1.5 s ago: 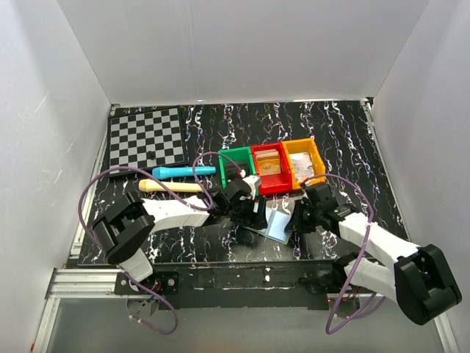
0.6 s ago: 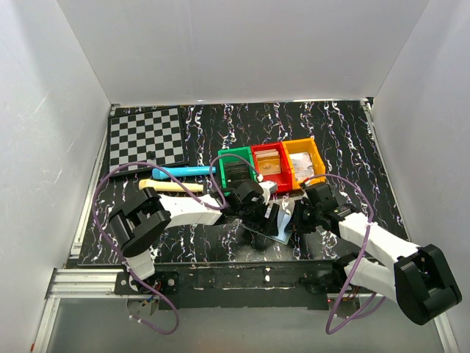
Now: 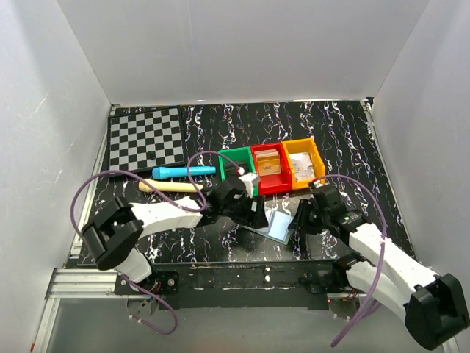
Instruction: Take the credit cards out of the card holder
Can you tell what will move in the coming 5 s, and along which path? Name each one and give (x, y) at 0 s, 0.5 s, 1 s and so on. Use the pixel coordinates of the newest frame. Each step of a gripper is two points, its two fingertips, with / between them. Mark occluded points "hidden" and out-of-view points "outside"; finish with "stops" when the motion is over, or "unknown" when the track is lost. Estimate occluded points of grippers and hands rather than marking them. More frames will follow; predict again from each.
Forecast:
pale green card holder: (269, 224) (267, 225) (264, 225) (261, 226) (259, 227) (256, 228) (255, 228) (255, 228) (256, 228) stops
silver credit card: (261, 219) (258, 220) (254, 221) (251, 222) (248, 223) (245, 224) (244, 225) (244, 225) (245, 225) (246, 227) (248, 229)
robot's left gripper: (254, 219)/(267, 224) (245, 213)/(258, 216) (238, 222)/(251, 224) (239, 221)/(251, 223) (237, 222)/(249, 224) (229, 225)/(241, 226) (226, 221)/(240, 222) (235, 219)/(247, 222) (237, 221)/(249, 223) stops
robot's right gripper: (289, 226)/(295, 228) (281, 218)/(286, 219) (273, 218)/(279, 220) (268, 221)/(274, 223) (258, 221)/(264, 221) (250, 230)/(256, 228) (261, 219)/(267, 218) (283, 235)/(293, 235) (286, 235)/(298, 236) (291, 231)/(291, 231) (288, 220)/(299, 221)

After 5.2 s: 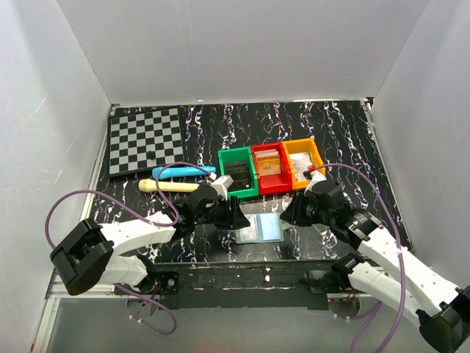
robot's left gripper: (243, 222)/(250, 223) (243, 231)/(243, 231) (242, 231)/(242, 231) (242, 231)/(242, 231) (242, 231)/(242, 231) (242, 231)/(242, 231) (242, 231)/(242, 231) (243, 226)/(243, 226) (242, 230)/(242, 230) stops
robot's right gripper: (281, 216)/(285, 216) (263, 219)/(266, 220) (260, 222)/(263, 223) (257, 223)/(263, 223) (255, 224)/(260, 225) stops

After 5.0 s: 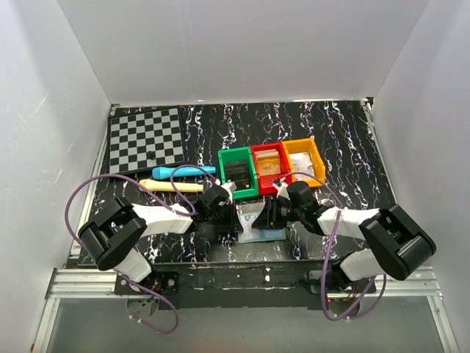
silver credit card: (251, 227) (251, 224) (252, 223) (253, 225) (255, 225) (257, 225) (258, 225) (260, 225) (261, 226) (265, 224) (278, 211)
robot's right gripper: (252, 225)/(257, 225) (249, 222)/(252, 223) (250, 227)/(254, 228) (253, 228)/(257, 229) (255, 227)/(259, 227) (257, 226)/(261, 227) (259, 227)/(261, 227) (261, 227)/(263, 227) (261, 228)/(264, 228) (267, 228)/(267, 228) (277, 226)/(277, 226)

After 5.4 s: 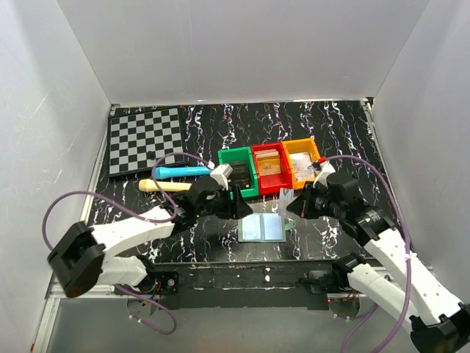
silver credit card: (286, 201) (275, 215) (269, 230) (267, 238) (267, 236) (267, 235) (267, 233) (266, 231) (266, 231) (271, 220) (283, 192)
robot's left gripper: (242, 209)/(252, 210) (236, 195)/(243, 213) (256, 217)/(255, 228) (258, 230)/(257, 234) (259, 233)/(259, 233) (258, 228)/(258, 228) (258, 227)/(258, 227) (258, 227)/(258, 227) (258, 227)/(258, 227) (253, 214)/(253, 222) (239, 199)/(242, 205)
robot's right gripper: (288, 206)/(288, 206) (277, 226)/(277, 226) (271, 241)/(271, 241) (270, 239)/(270, 239) (271, 234)/(273, 229) (268, 225)/(271, 220) (268, 224)/(270, 220) (270, 225)/(271, 221) (270, 224)/(270, 224) (274, 223)/(274, 223) (286, 188)/(286, 188)

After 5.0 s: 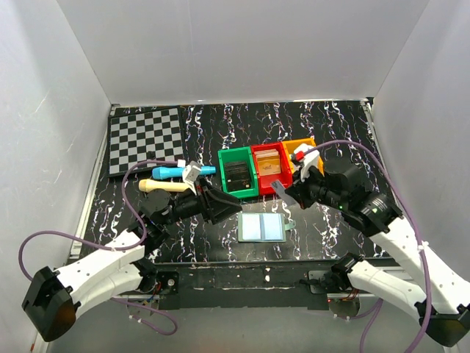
silver credit card: (283, 193) (303, 171) (303, 169) (302, 169) (295, 172) (292, 175) stops
green bin with black cards: (238, 173) (238, 173) (238, 173) (237, 172) (229, 170) stops
red bin with gold cards: (271, 168) (271, 168) (271, 168) (270, 169) (262, 169) stops
orange bin with silver cards: (304, 163) (304, 163) (304, 163) (303, 164) (297, 170) stops
robot's left gripper: (238, 199)/(242, 205) (238, 190)/(245, 192) (227, 193)/(234, 191) (228, 183)/(237, 182) (217, 178)/(226, 175) (219, 175)/(228, 172) (218, 167)/(228, 165) (220, 169)/(229, 167) (221, 172)/(230, 170) stops
robot's right gripper: (286, 189)/(286, 189) (302, 165)/(302, 165) (309, 163)/(309, 163) (310, 158)/(310, 158) (308, 161)/(308, 161) (297, 162)/(297, 162) (296, 174)/(296, 174) (296, 181)/(296, 181) (292, 186)/(292, 186) (292, 182)/(292, 182) (294, 179)/(294, 179)

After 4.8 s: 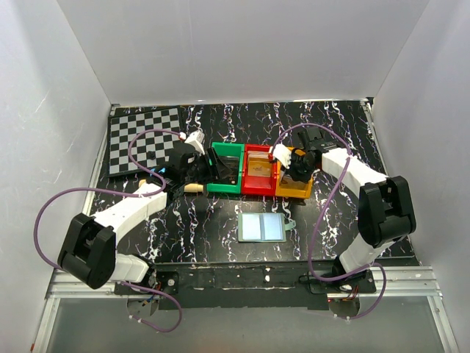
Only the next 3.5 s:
robot's left gripper: (222, 173)/(231, 171) (221, 175)/(231, 173) (221, 176)/(231, 174) (221, 176)/(231, 174) (221, 176)/(231, 174) (221, 176)/(231, 173) (202, 180)/(224, 175) (186, 185)/(208, 179)
robot's right gripper: (294, 179)/(294, 179) (294, 179)/(294, 179) (290, 176)/(290, 176) (292, 174)/(292, 173) (293, 171)/(294, 169) (293, 147)/(299, 142) (301, 176)/(326, 172) (310, 195)/(334, 198)

